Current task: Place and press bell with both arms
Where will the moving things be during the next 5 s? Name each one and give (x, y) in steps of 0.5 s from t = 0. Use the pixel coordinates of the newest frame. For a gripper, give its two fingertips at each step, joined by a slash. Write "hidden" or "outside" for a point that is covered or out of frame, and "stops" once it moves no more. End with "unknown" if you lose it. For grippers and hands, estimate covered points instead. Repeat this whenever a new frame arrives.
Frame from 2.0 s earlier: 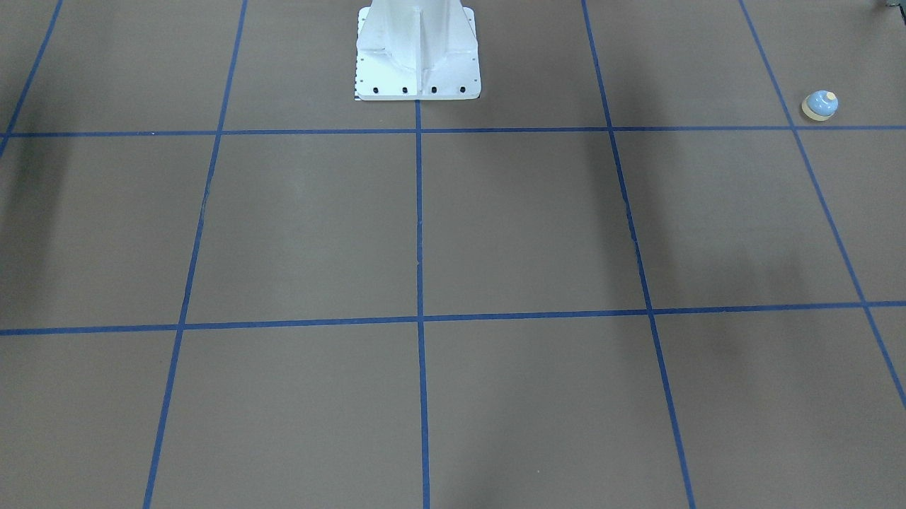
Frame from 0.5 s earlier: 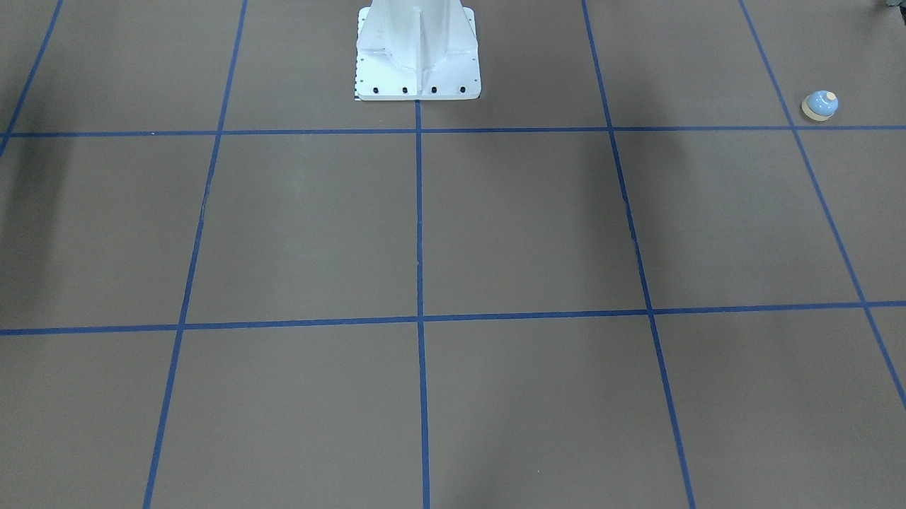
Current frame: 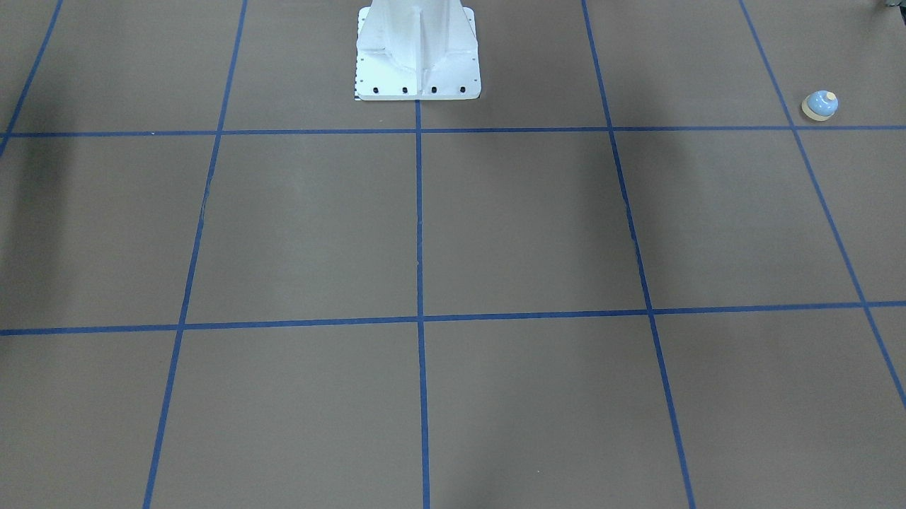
small blue bell: (820, 106) (820, 106) (820, 106) (820, 106) (820, 106) (820, 106) (820, 106) (820, 106) (818, 104) (814, 97) (809, 91)
robot's left gripper: outside outside/(887, 152) (903, 127)/(853, 116) (884, 98)/(838, 90) (872, 93)/(830, 85) (847, 107)/(807, 97) (838, 115)/(798, 107) (841, 111)/(801, 103) (839, 110)/(801, 102) (832, 108)/(803, 102) (829, 89)/(801, 81)
robot's right gripper: outside outside outside (10, 214)/outside stops

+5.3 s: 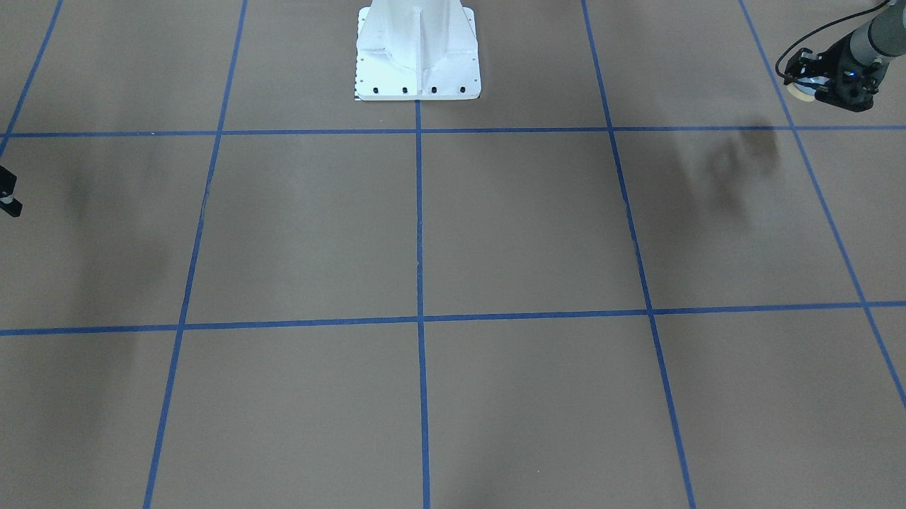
small blue bell: (806, 86) (737, 145) (659, 209) hidden hidden hidden hidden hidden (428, 267) stops
robot's left gripper: (816, 91)/(787, 82) (769, 145)/(737, 135) (691, 207)/(654, 199) (570, 242)/(532, 238) (485, 255)/(448, 255) (453, 257)/(418, 258) (444, 263)/(408, 262) (445, 263)/(396, 262) (468, 284)/(412, 282) (607, 302)/(546, 289) (805, 274)/(741, 256)
robot's right gripper: (15, 214)/outside (15, 213)/outside (14, 213)/outside (14, 213)/outside (15, 213)/outside (15, 213)/outside (15, 213)/outside (16, 214)/outside (31, 220)/outside (88, 216)/(21, 238) (176, 215)/(109, 237)

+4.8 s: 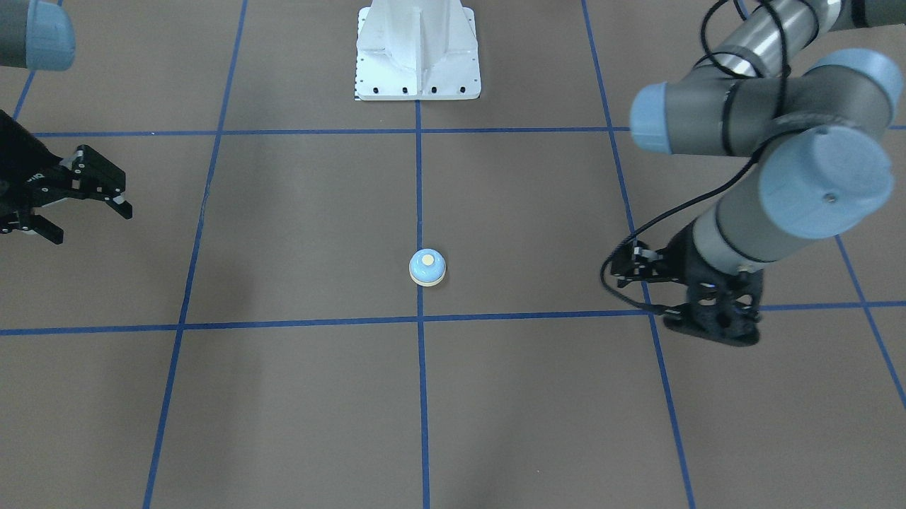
robot's left gripper: (727, 291)/(665, 274) (898, 232)/(833, 222) outside/(900, 164) outside stops
robot's right gripper: (140, 217)/(75, 239) (234, 209)/(168, 229) (332, 212)/(269, 228) (401, 228)/(347, 238) (433, 255)/(418, 258) (432, 267)/(432, 267) (430, 269)/(430, 269) (430, 268)/(430, 268) (435, 270)/(435, 270) (427, 290)/(402, 293) (303, 326)/(234, 337)

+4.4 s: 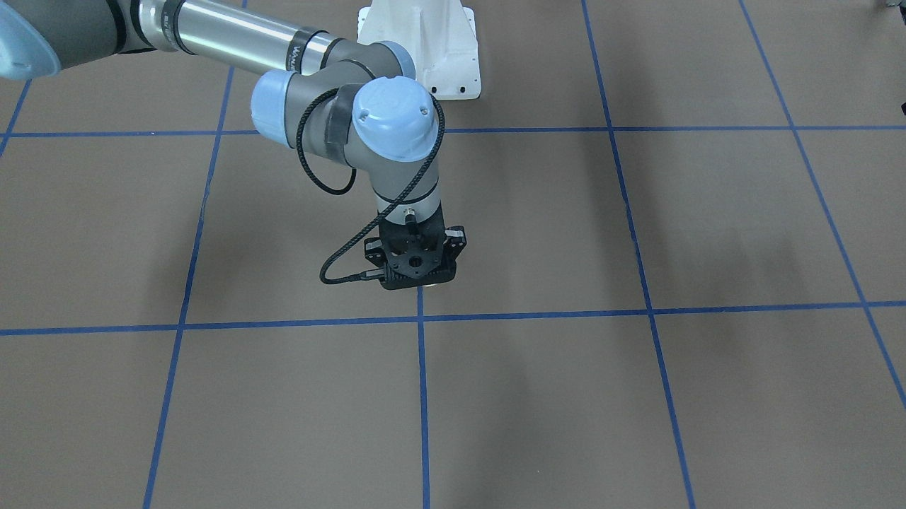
robot's right gripper: (432, 284)/(419, 286) (344, 317)/(280, 326) (79, 344)/outside outside outside outside outside outside stops

